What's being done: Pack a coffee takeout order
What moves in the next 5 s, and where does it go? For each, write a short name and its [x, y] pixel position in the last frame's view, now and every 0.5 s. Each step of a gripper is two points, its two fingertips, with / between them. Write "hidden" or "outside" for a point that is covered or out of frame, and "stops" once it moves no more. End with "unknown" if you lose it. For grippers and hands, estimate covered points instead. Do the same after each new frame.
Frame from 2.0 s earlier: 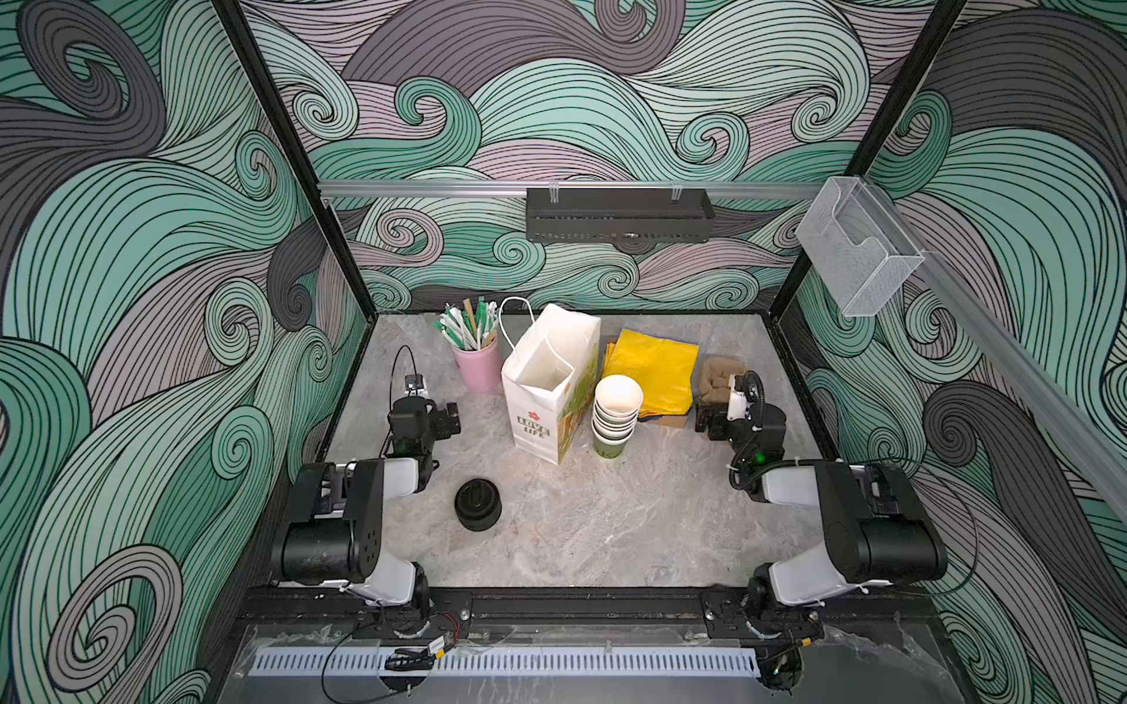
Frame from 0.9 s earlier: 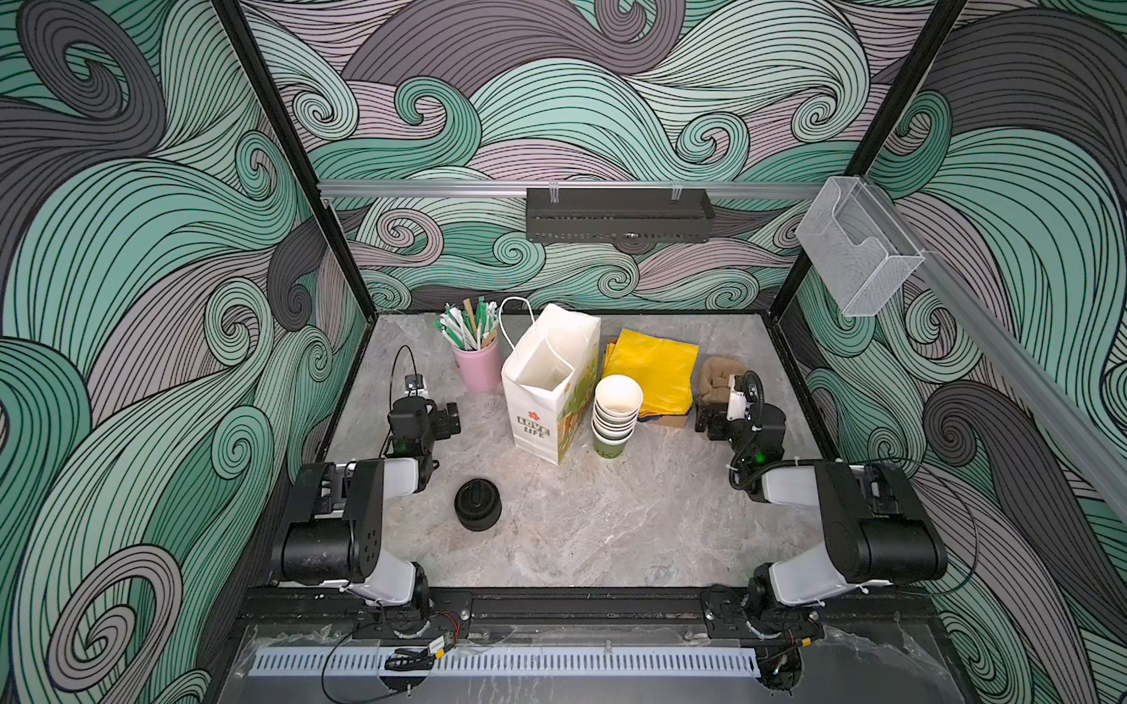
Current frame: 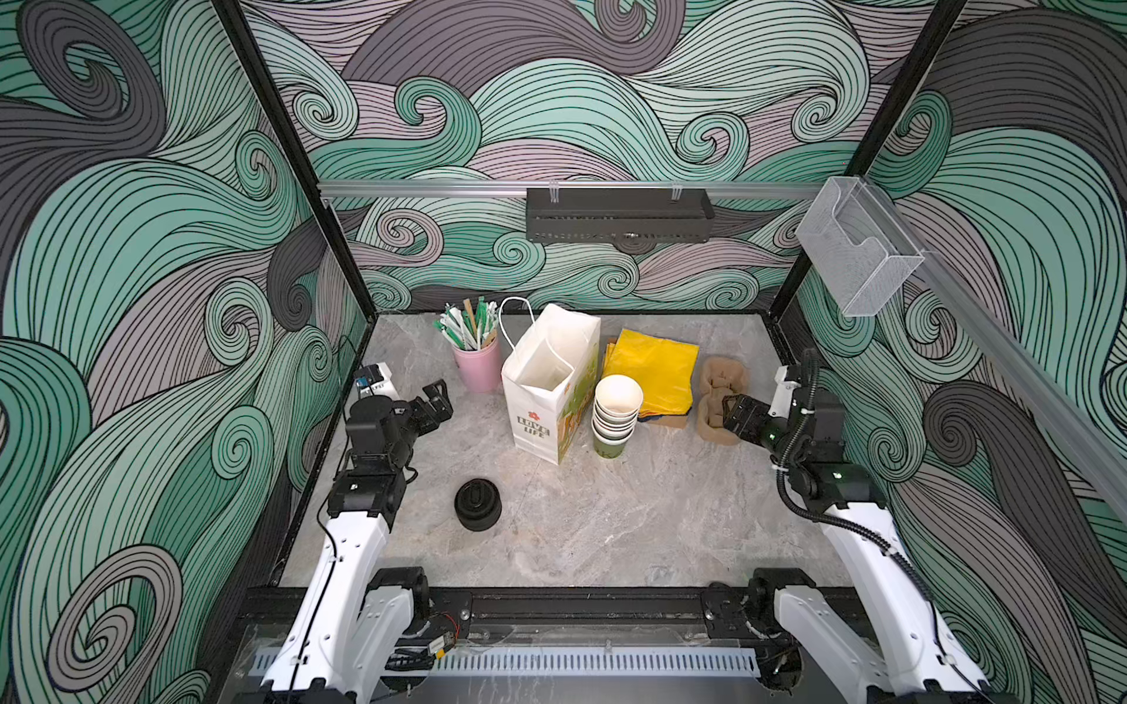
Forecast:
green paper cup: [616, 405] [616, 405] [616, 405] [616, 405] [616, 405] [616, 405] [616, 405] [618, 396] [624, 380] [616, 425] [603, 486]
robot's left gripper: [403, 401]/[443, 382] [430, 416]/[465, 400] [437, 420]/[469, 405] [436, 420]/[468, 406] [435, 422]/[467, 408] [435, 423]/[467, 408] [435, 424]/[467, 409] [435, 425]/[467, 410] [435, 425]/[467, 411] [434, 434]/[465, 416] [435, 450]/[463, 427]
robot's right gripper: [723, 399]/[759, 414] [678, 412]/[715, 415] [647, 423]/[681, 418] [633, 395]/[656, 393] [634, 396]/[643, 395] [635, 392]/[642, 391] [637, 392]/[640, 391] [640, 386]/[642, 386] [648, 374]/[649, 374] [659, 374]/[660, 374] [623, 462]/[624, 461]

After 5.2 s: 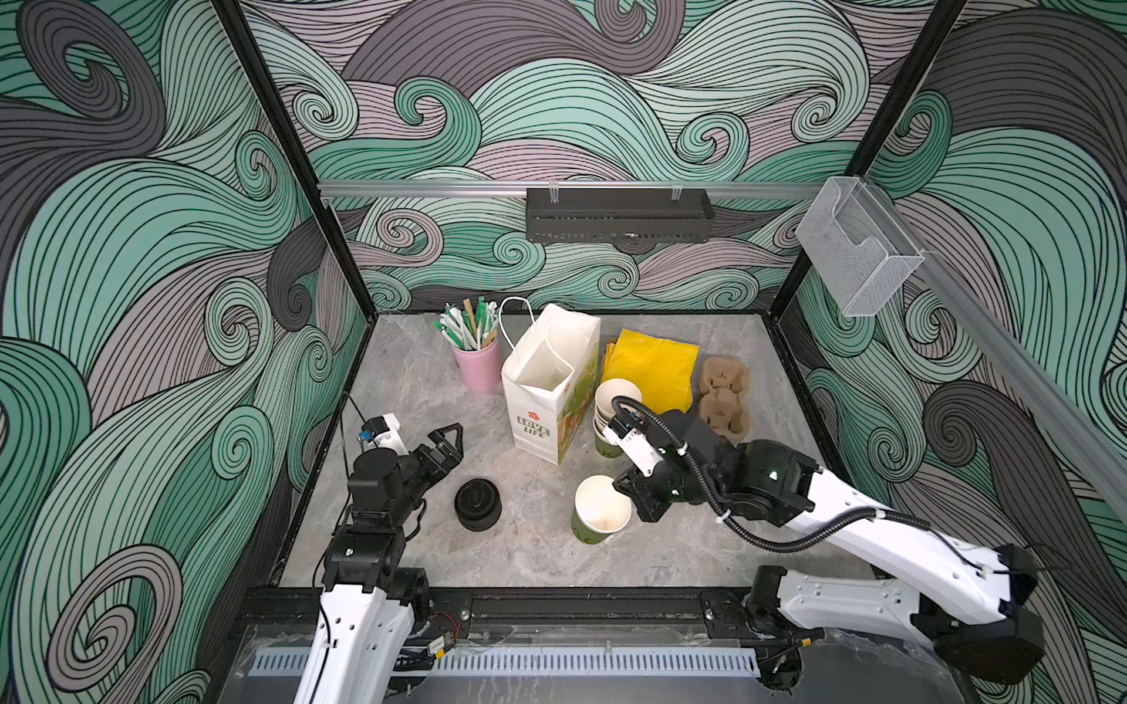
green paper cup: [599, 510] [588, 516] [576, 503] stops
robot's left gripper: [432, 449]/[460, 426] [433, 458]/[459, 434] [433, 458]/[460, 434] [434, 458]/[460, 434] [439, 454]/[467, 431] [442, 491]/[482, 471] [457, 505]/[501, 495] [453, 492]/[499, 487] [454, 502]/[497, 496] stops
robot's right gripper: [615, 486]/[616, 485] [603, 495]/[603, 494] [596, 487]/[597, 487] [590, 488]/[602, 482] [600, 472]/[621, 463] [624, 465]/[646, 456] [631, 463]/[655, 454] stops

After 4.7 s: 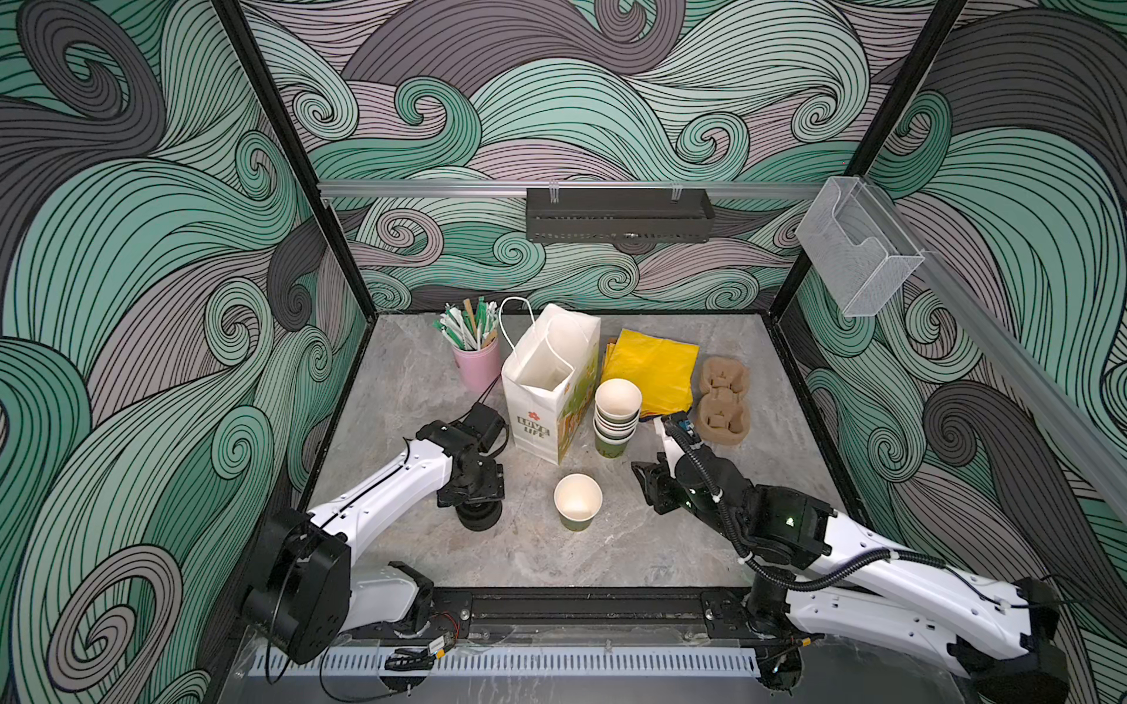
black cup lid: [477, 500] [477, 500] [473, 500] [482, 501] [511, 503] [540, 506] [557, 504] [566, 500] [574, 496] stops
robot's left gripper: [458, 499]/[496, 494] [458, 501]/[494, 496] [457, 500]/[492, 494] [453, 502]/[488, 494] [475, 504]/[510, 501] [512, 507]/[547, 520] [546, 479]/[572, 507] [556, 475]/[578, 505] [566, 474]/[587, 504] stops
robot's right gripper: [632, 466]/[656, 457] [630, 467]/[654, 459] [630, 468]/[654, 459] [630, 467]/[654, 459] [634, 464]/[659, 456] [649, 460]/[674, 454] [673, 462]/[699, 457] stops

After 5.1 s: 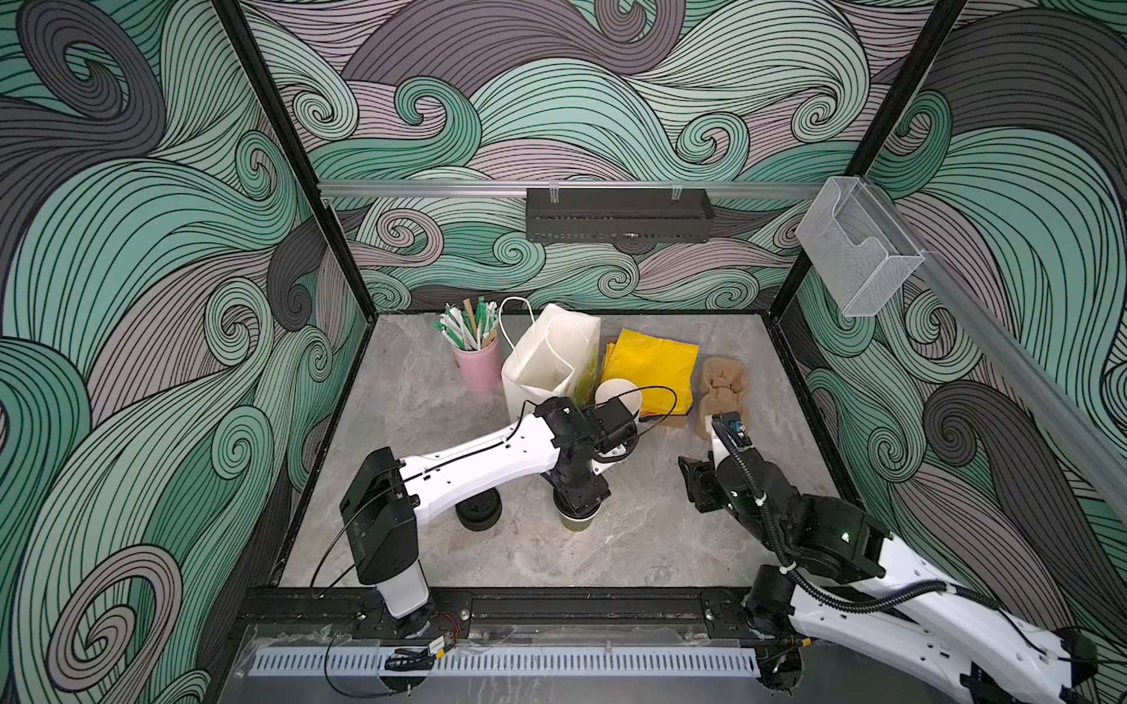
robot's left gripper: [569, 476]/[589, 506] [568, 478]/[588, 508] [569, 480]/[589, 510] [569, 480]/[588, 511] [569, 481]/[589, 511] [568, 480]/[589, 512] [567, 478]/[591, 513] [569, 462]/[596, 495] [525, 490]/[557, 497] [541, 488]/[569, 488] [545, 489]/[572, 487]
robot's right gripper: [679, 460]/[707, 455] [679, 460]/[707, 455] [679, 460]/[707, 455] [679, 460]/[706, 455] [678, 477]/[704, 477] [652, 500]/[675, 504] [645, 498]/[671, 503] [644, 498]/[673, 503] [630, 494]/[649, 495] [602, 498]/[628, 495] [588, 487]/[612, 485]

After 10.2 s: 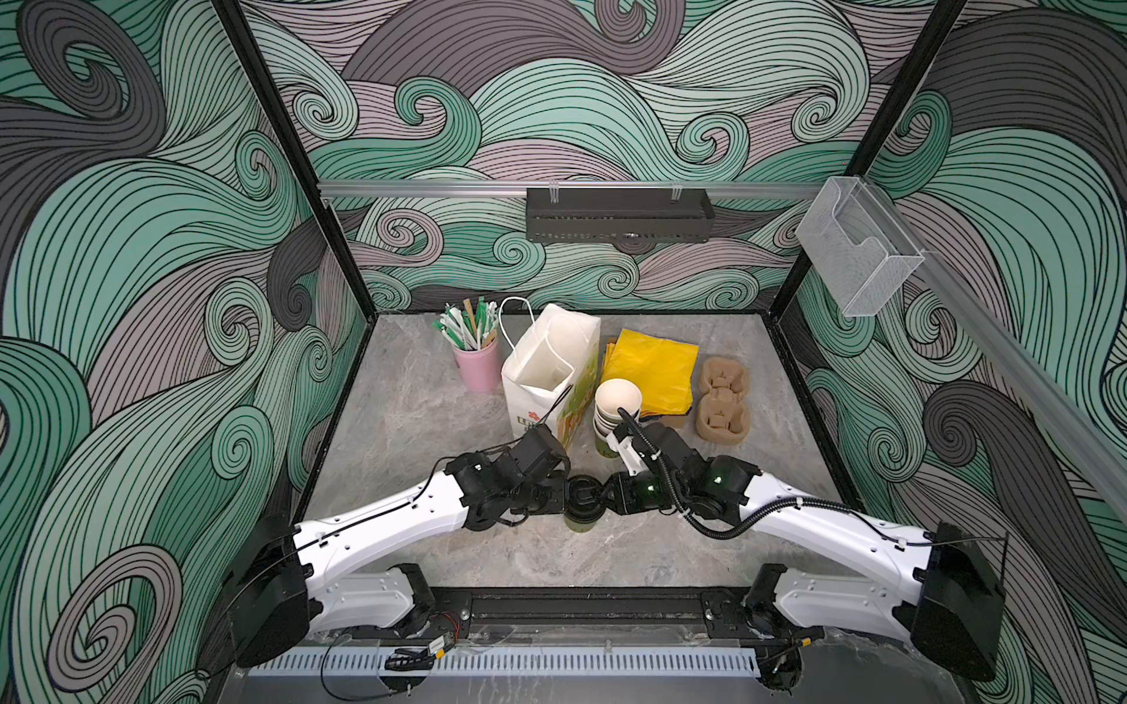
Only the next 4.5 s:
robot's left gripper: [557, 499]/[572, 498] [553, 491]/[573, 490] [534, 496]/[551, 493] [546, 505]/[562, 501] [550, 505]/[563, 501] [552, 504]/[563, 501] [548, 503]/[565, 500] [547, 491]/[566, 487] [557, 493]/[575, 489] [556, 495]/[572, 492]

